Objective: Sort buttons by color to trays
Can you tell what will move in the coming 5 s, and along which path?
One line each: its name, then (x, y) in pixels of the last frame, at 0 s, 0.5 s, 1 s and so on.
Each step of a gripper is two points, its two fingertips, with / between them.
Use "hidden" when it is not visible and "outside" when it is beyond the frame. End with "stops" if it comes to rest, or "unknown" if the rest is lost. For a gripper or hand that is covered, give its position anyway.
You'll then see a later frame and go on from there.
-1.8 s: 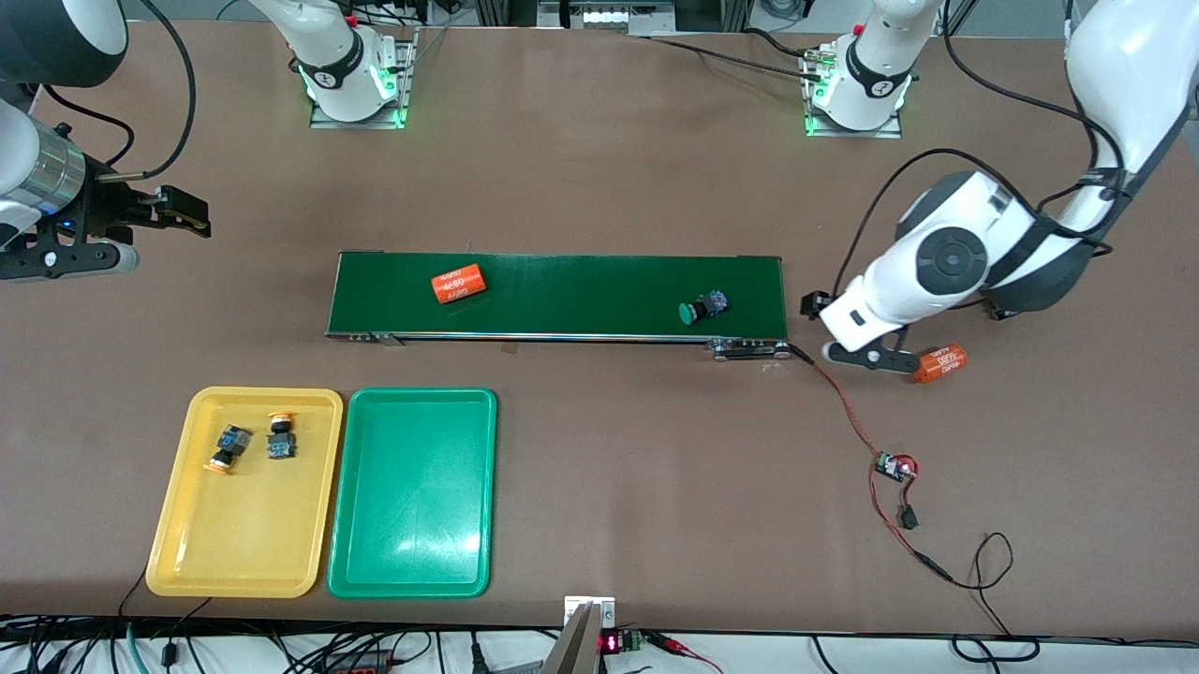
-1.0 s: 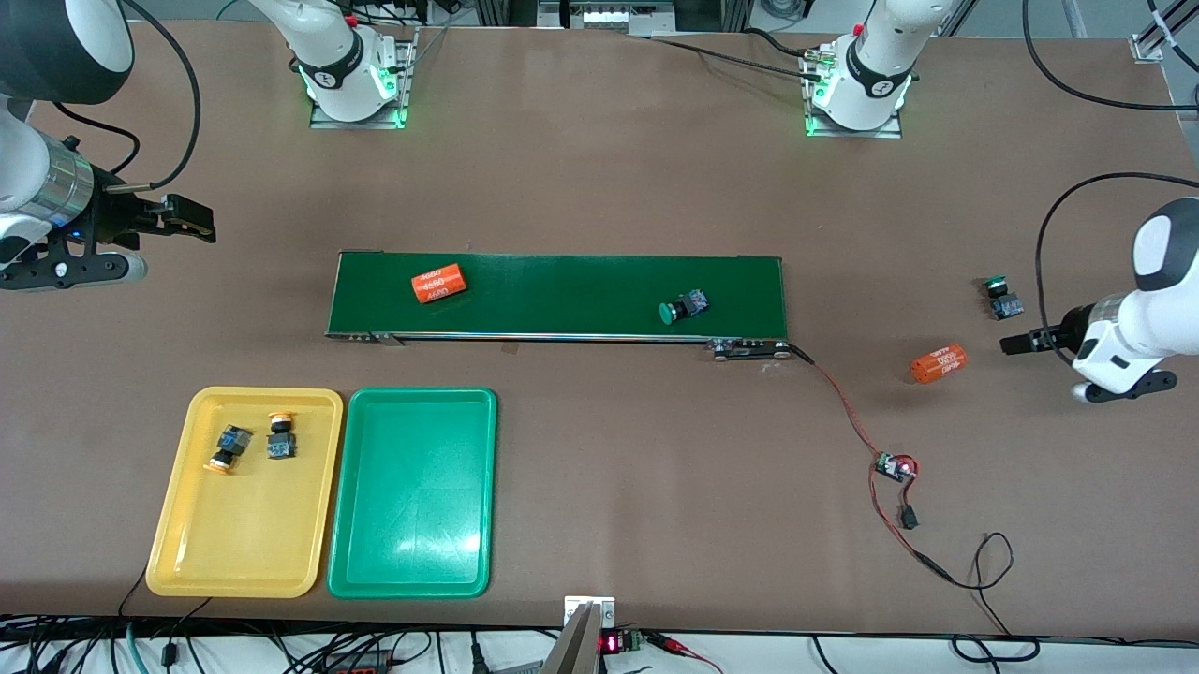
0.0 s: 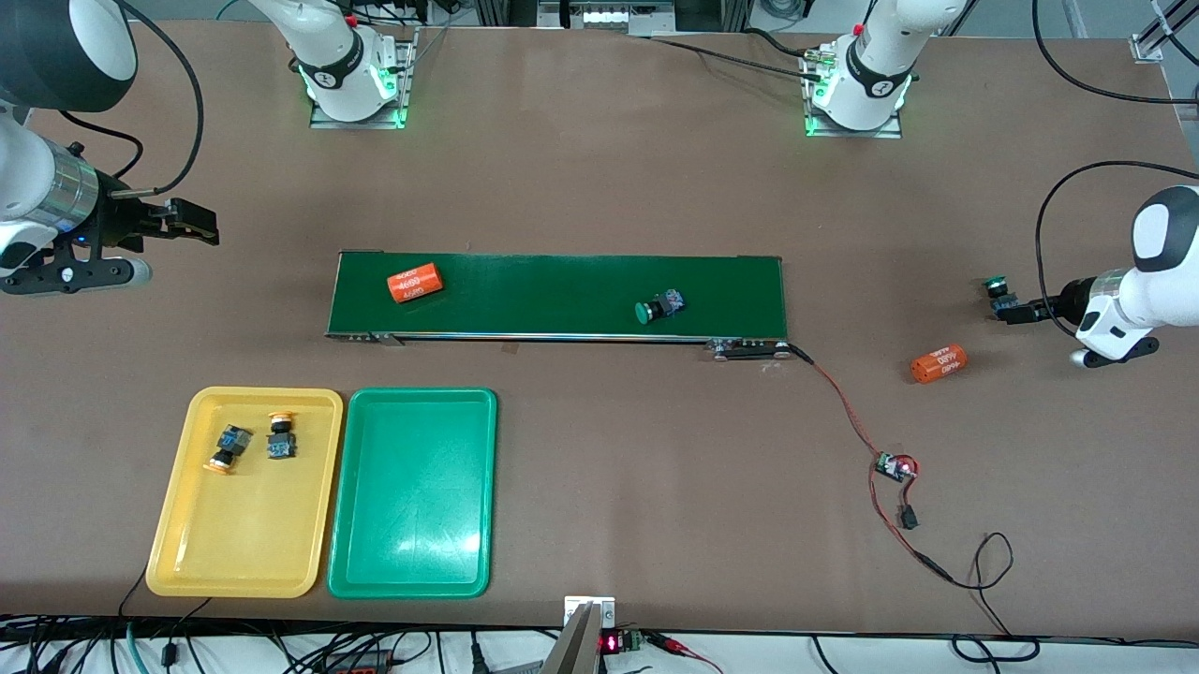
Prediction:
orange cylinder: (414, 283) (401, 283) (390, 283) (380, 281) hidden hidden (343, 281) (334, 281) (309, 307) (299, 331) (299, 338)
green push button: (659, 305) (647, 305) (635, 305) (624, 305) (611, 305) (601, 305) (590, 305) (579, 305) (569, 305) (558, 305) (548, 304)
green push button: (1002, 298) (1002, 298) (999, 298) (987, 307) (927, 316) hidden hidden hidden hidden (714, 294) (704, 295)
robot's left gripper: (1002, 314)/(1046, 303) (987, 310)/(1029, 300) (984, 301)/(1007, 295) (976, 309)/(996, 306) (915, 319)/(938, 323) (782, 312)/(805, 320) (755, 315)/(777, 322) (716, 294)/(738, 300) (713, 293)/(738, 298) (709, 305)/(760, 314) (818, 352)/(872, 347)
robot's right gripper: (144, 245)/(213, 239) (162, 248)/(227, 241) (200, 232)/(254, 260) (342, 233)/(373, 285) (415, 245)/(441, 296) (449, 251)/(473, 301) (469, 252)/(493, 301) (487, 254)/(511, 302) (489, 258)/(512, 306) stops

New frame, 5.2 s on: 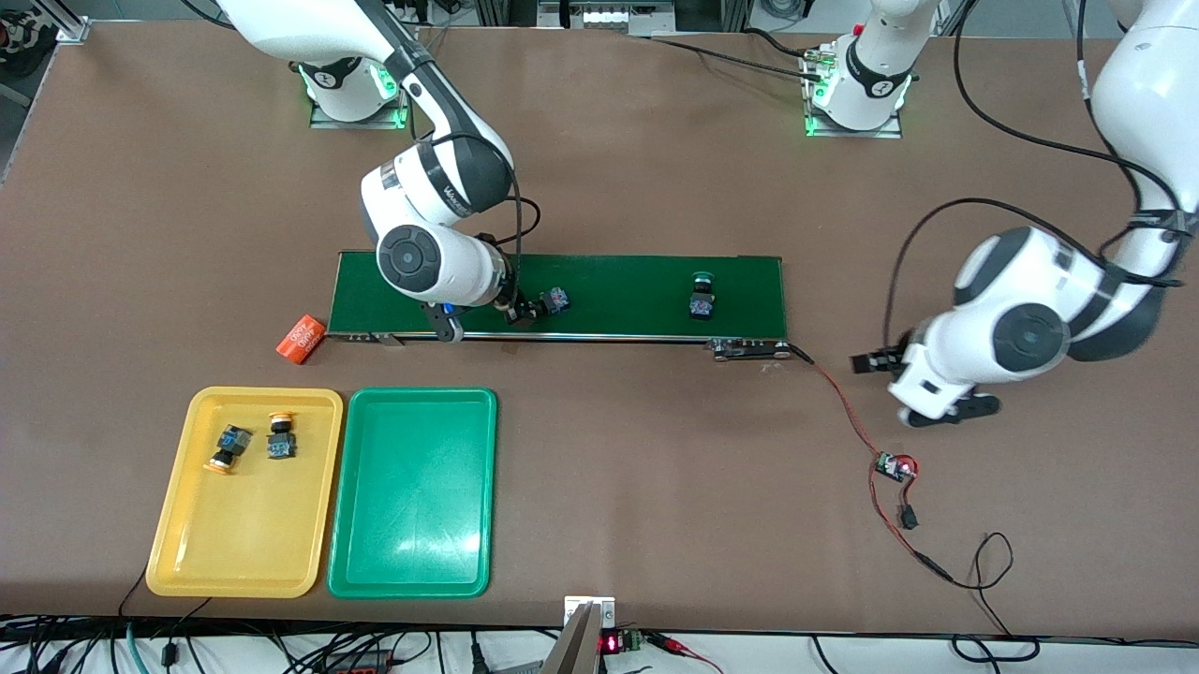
green push button: (545, 303) (535, 303) (525, 303) (517, 306) (511, 307) (486, 311) (432, 325) (356, 359) (354, 404) (380, 423) (410, 437)
green push button: (701, 296) (691, 296) (681, 296) (670, 296) (660, 296) (650, 296) (640, 296) (630, 294) (620, 294) (610, 294) (600, 294)
orange cylinder: hidden (939, 363) (939, 363) (939, 363) (939, 365) (939, 365) (939, 365) (940, 370) (919, 361) (855, 336) (783, 307)
robot's left gripper: (862, 362)/(916, 352) (911, 354)/(963, 369) (942, 345)/(978, 385) (931, 348)/(959, 390) (931, 344)/(956, 386) (935, 346)/(960, 388) (931, 350)/(954, 389) (933, 359)/(946, 381) (915, 350)/(927, 374) (856, 331)/(858, 358) (797, 303)/(795, 330)
robot's right gripper: (504, 262)/(528, 308) (508, 264)/(531, 310) (509, 268)/(532, 313) (513, 280)/(532, 316) (517, 290)/(528, 309) (490, 289)/(504, 309) (428, 302)/(446, 320) (350, 337)/(372, 350) (351, 386)/(376, 392) (379, 431)/(403, 431) (403, 436)/(425, 436)

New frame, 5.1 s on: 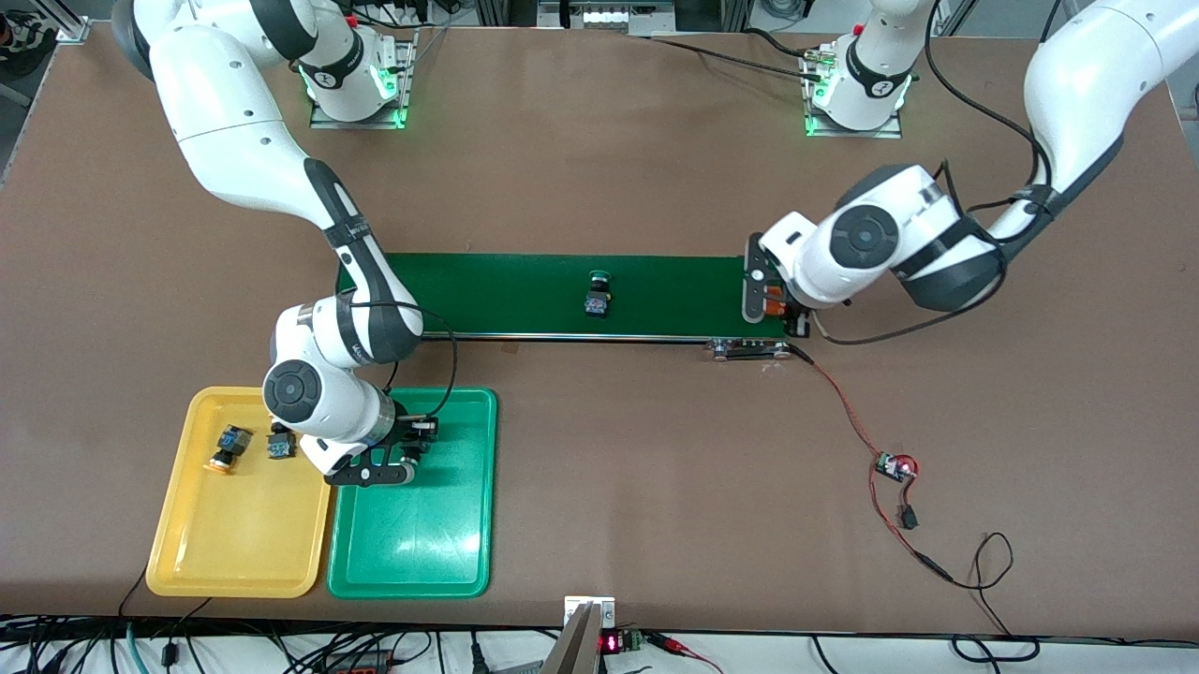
green push button: (598, 294) (587, 294) (577, 294) (566, 294) (555, 294) (545, 294) (534, 294) (524, 292) (514, 292) (503, 294) (490, 297)
orange cylinder: (770, 301) (757, 299) (744, 296) (731, 294) (727, 296) (718, 296) (707, 296) (695, 296) (684, 296) (673, 295) (662, 294)
robot's left gripper: (791, 296)/(790, 323) (759, 267)/(758, 293) (737, 275)/(735, 301) (739, 283)/(737, 309) (741, 273)/(738, 321) (745, 290)/(749, 340) (754, 302)/(762, 355) (768, 323)/(783, 378) (760, 319)/(787, 372) (806, 335)/(849, 382) (856, 352)/(917, 382)
robot's right gripper: (405, 436)/(426, 436) (402, 436)/(442, 434) (397, 431)/(445, 437) (395, 392)/(446, 404) (396, 359)/(450, 367) (429, 326)/(485, 331) (458, 298)/(511, 301) (467, 293)/(519, 296) (471, 291)/(521, 296) (478, 293)/(522, 298) (478, 303)/(499, 306)

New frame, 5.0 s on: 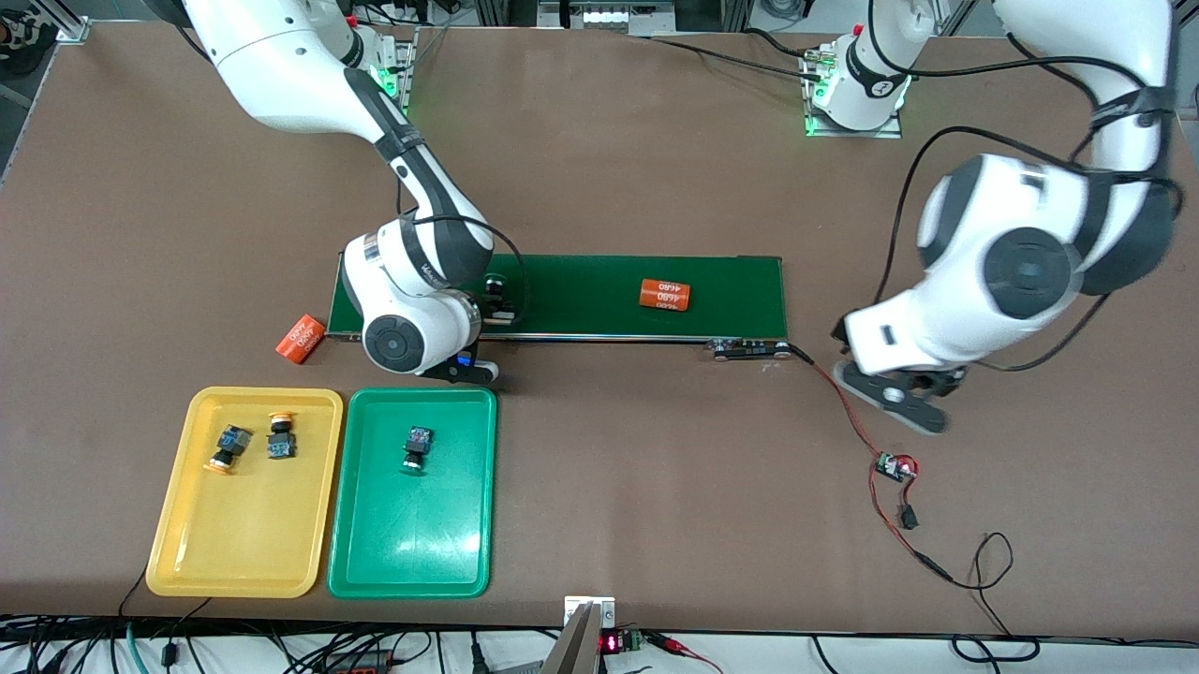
green push button: (493, 296) (459, 363) (424, 439) (452, 453) (457, 460) stops
orange cylinder: (663, 294) (652, 294) (641, 294) (631, 294) (621, 294) (612, 294) (601, 293) (591, 292) (580, 292) (569, 292) (557, 292)
robot's left gripper: (847, 350)/(906, 382) (992, 368)/(1064, 372) (1051, 328)/(1128, 322) (1055, 295)/(1133, 288) (1047, 277)/(1124, 270) (1035, 255)/(1111, 250) (1052, 247)/(1125, 245) (1025, 246)/(1102, 247) (1030, 246)/(1107, 246) (1043, 246)/(1120, 245) (1042, 248)/(1119, 246)
robot's right gripper: (480, 302)/(501, 304) (435, 341)/(458, 342) (410, 446)/(433, 444) (438, 469)/(460, 467) (421, 472)/(471, 466) (398, 475)/(452, 468) (291, 418)/(352, 406) (168, 331)/(242, 316) (79, 239)/(161, 232) (93, 229)/(171, 223) (94, 227)/(172, 225)

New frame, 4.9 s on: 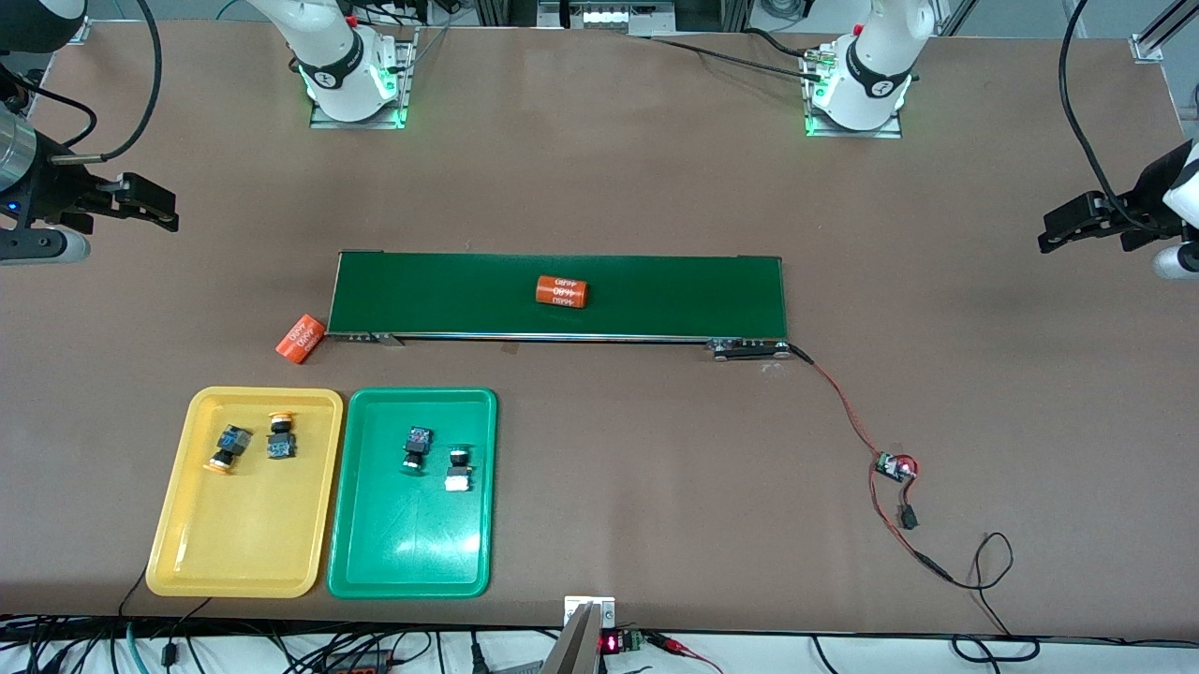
orange cylinder: (560, 292) (548, 292) (538, 290) (527, 290) (516, 290) (505, 290) (494, 290) (483, 290) (472, 290) (460, 290) (449, 289)
robot's right gripper: (94, 227)/(172, 225) (92, 227)/(170, 225) (90, 227)/(168, 225) (91, 228)/(169, 226) (121, 248)/(190, 243) stops

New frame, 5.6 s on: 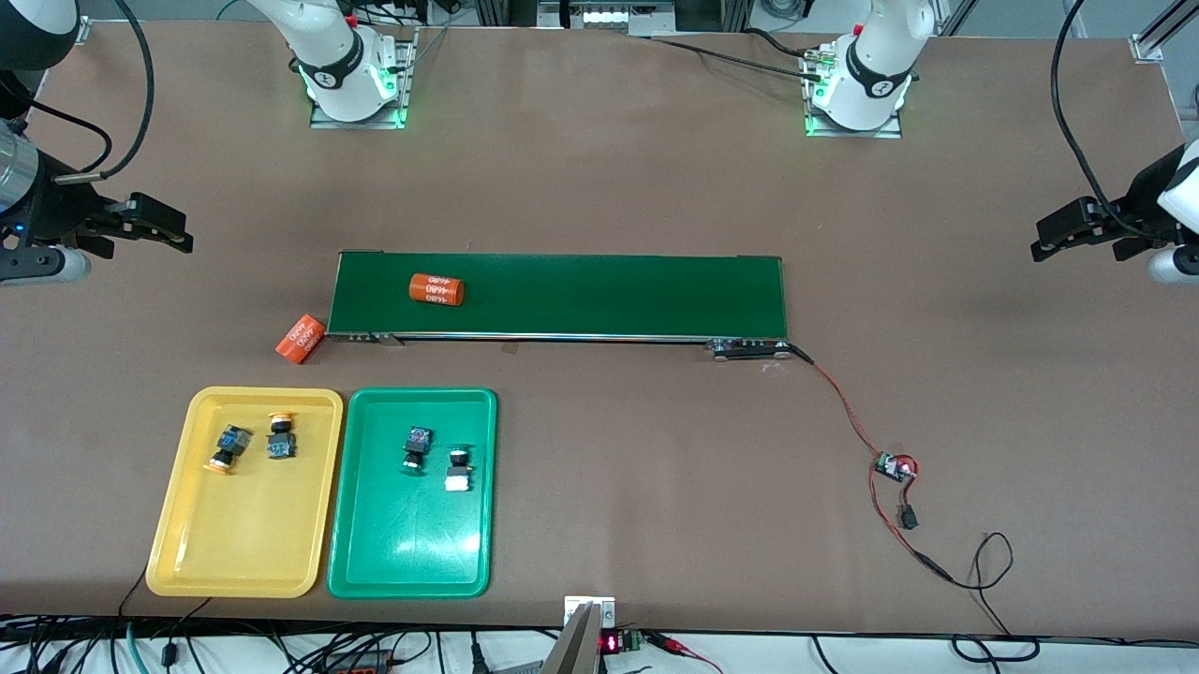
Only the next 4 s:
orange cylinder: (435, 288) (424, 288) (414, 288) (402, 288) (391, 288) (380, 288) (369, 288) (359, 288) (349, 288)

